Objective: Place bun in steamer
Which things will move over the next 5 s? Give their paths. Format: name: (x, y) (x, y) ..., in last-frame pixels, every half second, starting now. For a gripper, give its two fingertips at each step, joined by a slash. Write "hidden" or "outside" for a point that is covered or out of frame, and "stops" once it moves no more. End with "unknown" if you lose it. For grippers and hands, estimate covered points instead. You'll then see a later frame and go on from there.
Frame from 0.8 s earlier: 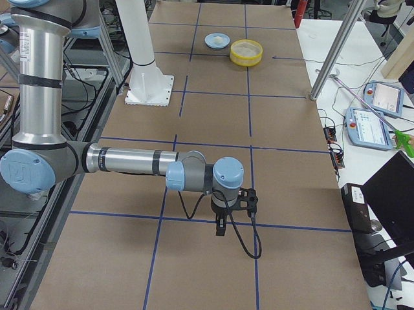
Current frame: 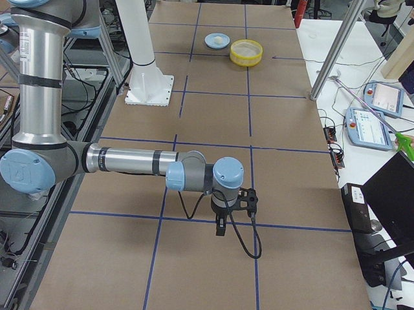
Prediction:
right gripper: outside outside outside (227, 16)/(228, 12) (222, 27)/(223, 23) (217, 38)/(219, 34) (216, 43)/(217, 39) (216, 43)/(217, 39) (216, 44)/(217, 40) (218, 42)/(219, 39) (220, 39)/(221, 35)

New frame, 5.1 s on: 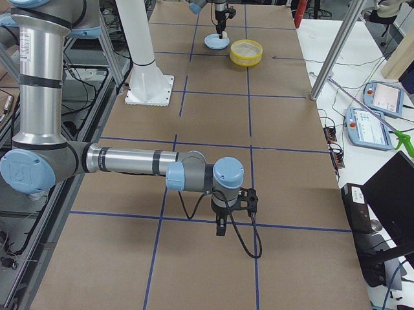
white bun: (223, 35) (239, 38) (241, 43) (243, 48) (244, 52) stops
right gripper: (221, 38)/(222, 34) (237, 42)/(238, 38) (239, 47)/(240, 43) (242, 52)/(243, 48) (244, 55)/(245, 51) (244, 53)/(245, 49) (245, 52)/(245, 48) outside outside outside outside

